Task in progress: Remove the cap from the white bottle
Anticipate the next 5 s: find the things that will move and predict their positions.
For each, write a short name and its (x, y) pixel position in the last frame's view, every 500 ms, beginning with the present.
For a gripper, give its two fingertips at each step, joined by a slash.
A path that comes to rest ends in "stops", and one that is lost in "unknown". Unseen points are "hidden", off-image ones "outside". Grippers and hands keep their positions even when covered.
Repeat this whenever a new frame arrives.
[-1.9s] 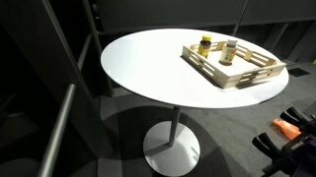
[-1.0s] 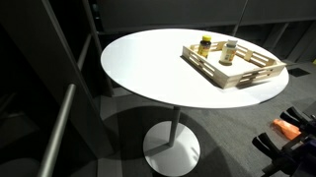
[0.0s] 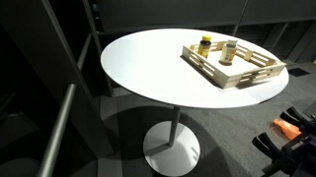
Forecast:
gripper: outside outside outside outside (284, 4)/(279, 7) (278, 8)/(272, 12) (273, 12)/(268, 15) (255, 20)/(248, 23) (243, 29)/(236, 33) (236, 34)/(229, 38) (234, 35)/(227, 39)

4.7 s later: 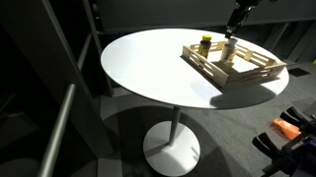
white bottle cap: (233, 41) (233, 41) (233, 41) (234, 41) (236, 41) (238, 41) (239, 40) (239, 38) (232, 43) (226, 52) (221, 61)
gripper: (234, 35)/(227, 38) (234, 35)/(227, 39) (233, 37)/(227, 41) (232, 39)/(228, 42) (234, 40)/(230, 42) (237, 40)/(232, 42) (240, 40)/(234, 42) (239, 38)/(233, 39) (239, 37)/(233, 39) (239, 36)/(233, 38) (243, 23)/(235, 27)

